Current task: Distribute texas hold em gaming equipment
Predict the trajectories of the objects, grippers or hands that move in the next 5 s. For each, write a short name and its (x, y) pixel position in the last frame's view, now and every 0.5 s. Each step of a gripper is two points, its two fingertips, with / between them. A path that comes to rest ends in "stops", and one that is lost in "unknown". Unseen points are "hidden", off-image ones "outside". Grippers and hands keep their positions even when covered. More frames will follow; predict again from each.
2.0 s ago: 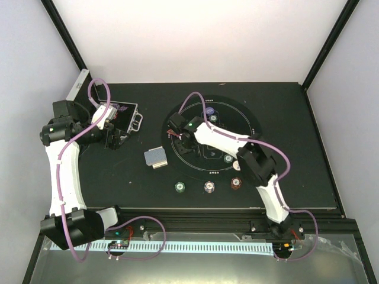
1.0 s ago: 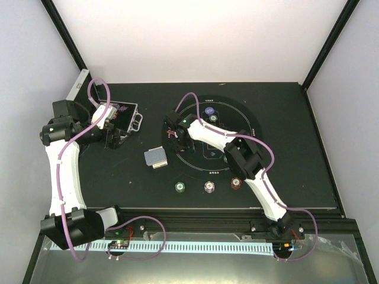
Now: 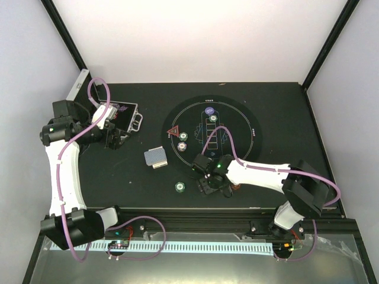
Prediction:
right gripper: (205, 191)/(210, 179) (206, 191)/(211, 181) (207, 188)/(211, 179) (206, 180)/(211, 172) (207, 165)/(212, 159) (217, 117)/(226, 115) (218, 116)/(227, 115) (217, 113)/(229, 112) (217, 116)/(228, 113) (204, 169)/(212, 159) (200, 194)/(205, 182)

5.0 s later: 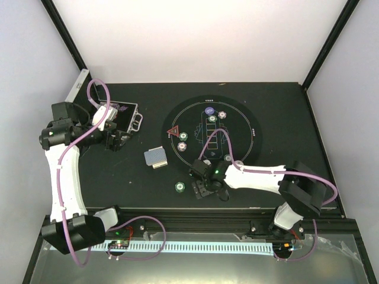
right gripper: (200, 195)/(205, 183) (206, 193)/(211, 182) (207, 192)/(211, 183) (207, 192)/(211, 183) (209, 186)/(213, 178) (226, 161)/(233, 155) (236, 152)/(244, 148) (236, 151)/(245, 147) (236, 153)/(245, 146) (231, 183)/(238, 174) (232, 187)/(239, 178)

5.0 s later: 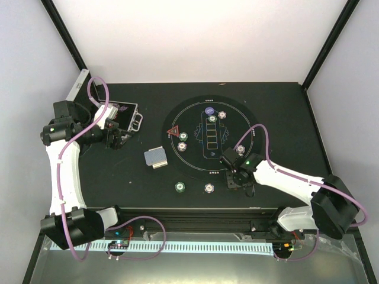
right gripper: (232, 188)/(239, 179) (233, 187)/(239, 179) (233, 187)/(239, 179) (221, 172)/(227, 164) (196, 146)/(203, 140) (187, 143)/(194, 138) (187, 144)/(196, 139) (187, 145)/(196, 140) (188, 137)/(198, 132) (214, 154)/(223, 147) (229, 179)/(237, 169)

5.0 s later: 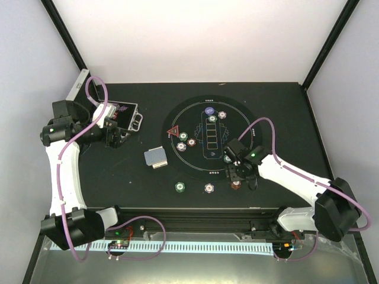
red poker chips: (236, 184) (236, 184) (236, 184) hidden hidden hidden hidden (232, 115) stops
right gripper: (230, 180)/(238, 171) (231, 185)/(238, 176) (232, 187)/(239, 179) (233, 187)/(239, 180) (232, 179)/(238, 172) (222, 130)/(231, 127) (225, 117)/(234, 115) (227, 117)/(236, 115) (226, 117)/(237, 114) (226, 115)/(238, 113) (226, 121)/(238, 118)

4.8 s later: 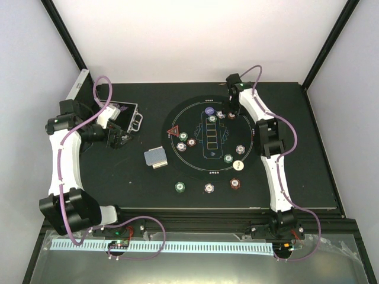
red poker chips: (235, 184) (235, 184) (235, 184) hidden hidden hidden hidden hidden hidden (249, 154) hidden
left gripper: (124, 144)/(132, 136) (121, 141)/(130, 134) (122, 143)/(130, 135) (123, 145)/(131, 136) (123, 145)/(131, 136) (124, 145)/(132, 136) (126, 147)/(134, 139) (126, 153)/(134, 145) (128, 163)/(135, 156) (140, 168)/(142, 156) (151, 168)/(150, 154)
right gripper: (226, 113)/(238, 111) (227, 138)/(238, 132) (230, 184)/(238, 174) (232, 188)/(239, 179) (232, 188)/(239, 180) (233, 187)/(239, 180) (232, 175)/(239, 168) (244, 147)/(251, 143) (245, 156)/(254, 152) (245, 155)/(256, 149) (232, 159)/(238, 150)

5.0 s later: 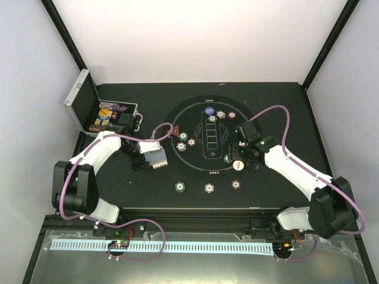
left gripper: (151, 168)/(150, 154) (152, 167)/(151, 153) (154, 166)/(153, 153) (155, 166)/(153, 153) (155, 166)/(153, 153) (155, 164)/(153, 154) (155, 162)/(154, 156) (156, 161)/(155, 156) stops
right gripper: (232, 159)/(238, 150) (226, 165)/(231, 154) (226, 166)/(230, 155) (226, 166)/(231, 156) (227, 166)/(231, 156) (227, 166)/(232, 156) (227, 166)/(231, 156) (226, 166)/(230, 156) (224, 166)/(228, 155) (214, 163)/(216, 152) (192, 161)/(193, 152)

